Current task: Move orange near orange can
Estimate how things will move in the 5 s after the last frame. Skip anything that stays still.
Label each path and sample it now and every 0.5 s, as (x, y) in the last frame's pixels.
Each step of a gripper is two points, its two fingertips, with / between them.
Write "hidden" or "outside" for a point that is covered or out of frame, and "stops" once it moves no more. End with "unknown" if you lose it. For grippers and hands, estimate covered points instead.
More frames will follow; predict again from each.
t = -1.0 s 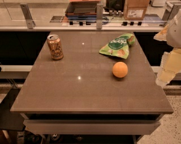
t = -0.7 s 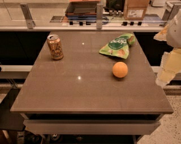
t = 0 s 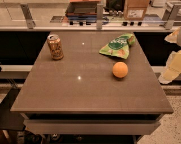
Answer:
robot gripper: (161, 81)/(166, 39) (164, 82)/(174, 44) (160, 83)/(172, 48) (156, 84)/(168, 51) (154, 83)/(164, 53) (147, 81)/(158, 51) (138, 82)/(149, 53) (129, 83)/(141, 54) (120, 83)/(132, 54) (114, 84)/(124, 55) (111, 83)/(120, 59)

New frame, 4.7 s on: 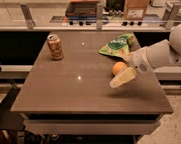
orange fruit: (120, 70) (119, 71) (117, 73) (114, 70) (111, 67) (101, 61) (98, 58) (85, 56) (76, 55) (70, 55) (67, 56)
robot gripper: (111, 85)/(122, 56) (111, 82)/(119, 60) (111, 80)/(115, 64) (108, 76)/(112, 61) (105, 72)/(108, 59) (95, 64)/(99, 52) (91, 62)/(96, 50) (78, 58)/(84, 47) (68, 57)/(75, 46) (62, 57)/(70, 47) (59, 58)/(67, 49)

